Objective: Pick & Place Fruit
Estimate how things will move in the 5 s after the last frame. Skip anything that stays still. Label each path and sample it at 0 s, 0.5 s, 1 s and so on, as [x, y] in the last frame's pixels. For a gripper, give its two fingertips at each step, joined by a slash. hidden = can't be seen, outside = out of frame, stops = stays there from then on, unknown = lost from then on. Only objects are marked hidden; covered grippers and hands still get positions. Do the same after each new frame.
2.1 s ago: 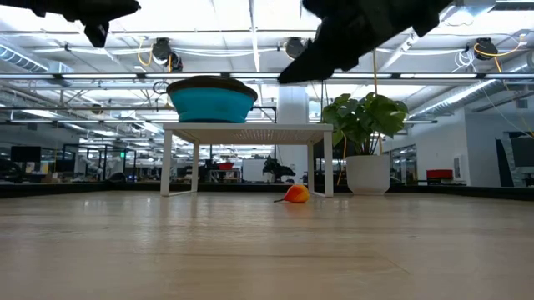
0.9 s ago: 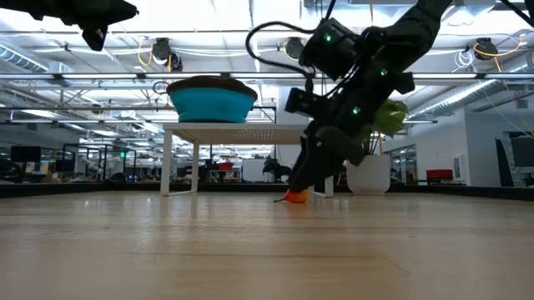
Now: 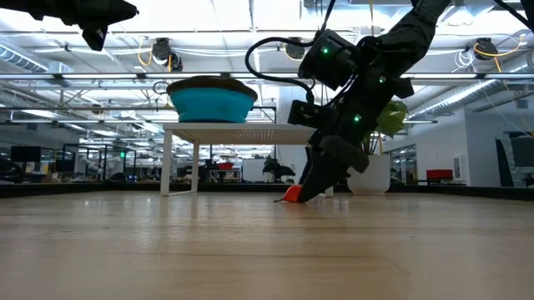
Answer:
orange-red pear: [296, 194] [294, 192] [274, 157] hidden hidden hidden hidden hidden hidden hidden hidden
robot's left gripper: [138, 13]/[138, 11] [138, 13]/[138, 11] [139, 10]/[138, 8] [151, 12]/[150, 10] outside outside outside outside outside outside outside
robot's right gripper: [300, 200]/[299, 194] [299, 199]/[298, 195] [277, 161]/[277, 164] [249, 12]/[247, 22] outside outside outside outside outside outside [251, 5]/[249, 31]

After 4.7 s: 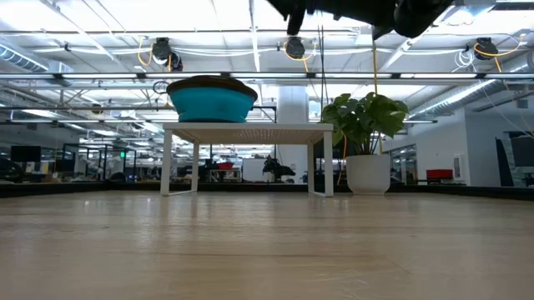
orange-red pear: hidden hidden [244, 19] [233, 57] hidden hidden hidden hidden hidden hidden hidden
robot's left gripper: outside outside [251, 10]/[251, 9] [240, 57]/[240, 57] [239, 82]/[240, 82] [233, 91]/[234, 90] [232, 91]/[234, 89] [223, 45]/[228, 36] [168, 13]/[173, 1] [96, 17]/[105, 4] outside
robot's right gripper: outside [257, 26]/[254, 48] [257, 27]/[257, 28] [278, 9]/[278, 9] [336, 11]/[336, 11] [349, 16]/[349, 16] stops

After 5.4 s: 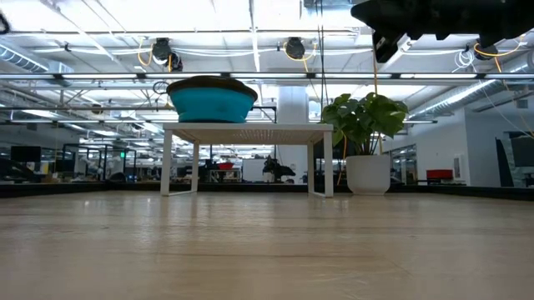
knife with wooden handle: hidden hidden hidden hidden hidden [52, 159] [175, 90] [266, 26] [286, 11] [286, 16] [286, 19]
robot's left gripper: outside outside outside outside outside [8, 183]/[17, 178] [193, 99]/[199, 94] [280, 12]/[283, 7] outside [286, 7]/[289, 4] [284, 11]/[288, 6]
robot's right gripper: [351, 12]/[351, 12] [353, 10]/[353, 10] [353, 10]/[353, 10] [353, 10]/[353, 10] [353, 9]/[353, 9] outside outside outside outside/[323, 9] outside/[297, 8] [282, 9]/[292, 23]

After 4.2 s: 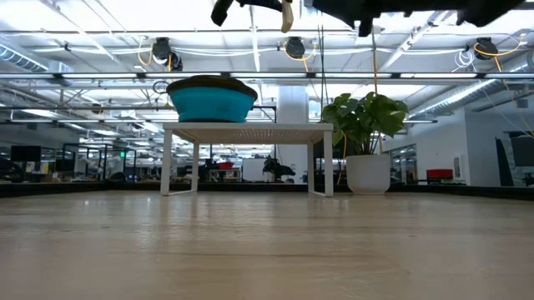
knife with wooden handle: [287, 14] [286, 17] [285, 20] [285, 22] [285, 27] [285, 31] [286, 39] [287, 49] [286, 55] [283, 53] [282, 77]
robot's left gripper: [286, 5]/[290, 1] [285, 8]/[288, 5] [284, 11]/[287, 7] [283, 14]/[287, 9] [282, 15]/[286, 10] [282, 16]/[286, 12] [279, 15]/[286, 8] [256, 15]/[267, 3] [233, 32]/[241, 25] [223, 41]/[229, 37] [189, 32]/[193, 26]
robot's right gripper: outside/[314, 4] [282, 1]/[293, 15] [281, 10]/[290, 24] [278, 13]/[283, 24] [278, 18]/[281, 24] [279, 23]/[280, 27] [280, 31]/[281, 34] [283, 49]/[284, 53] [286, 62]/[287, 66] [282, 57]/[284, 60] [277, 75]/[280, 79]

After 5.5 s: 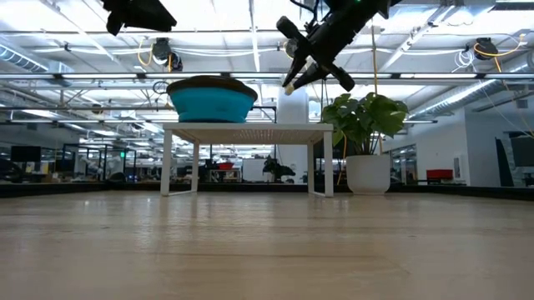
knife with wooden handle: [288, 86] [284, 108] [285, 110] [284, 112] [283, 113] [282, 115] [277, 117] [271, 119] stops
robot's left gripper: [174, 30]/[177, 25] [177, 35]/[179, 30] [177, 35]/[179, 30] [177, 35]/[179, 30] [177, 35]/[179, 30] [177, 35]/[179, 30] [177, 34]/[180, 29] [178, 33]/[180, 28] [180, 29]/[182, 23] [194, 16]/[197, 7] [195, 12]/[199, 4]
robot's right gripper: [285, 85]/[287, 87] [281, 106]/[284, 109] [283, 108]/[286, 111] [278, 116]/[282, 118] [277, 114]/[281, 117] [278, 115]/[283, 118] [279, 115]/[285, 120] [274, 110]/[279, 115] [268, 94]/[268, 95] [283, 87]/[283, 87] [274, 84]/[275, 84]

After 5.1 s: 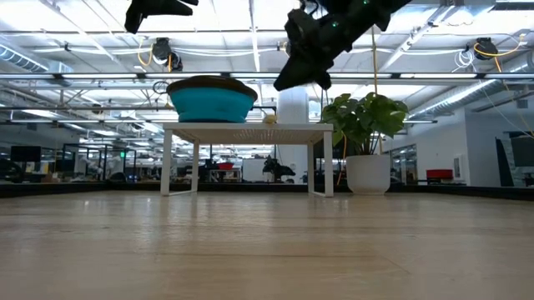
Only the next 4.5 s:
robot's right gripper: [275, 85]/[276, 86] [266, 62]/[274, 75] [274, 77]/[283, 87] [259, 57]/[266, 70] [261, 74]/[270, 83] [258, 88]/[267, 91] [262, 105]/[273, 105] [264, 110]/[274, 110] [263, 112]/[274, 113] [262, 120]/[272, 120]

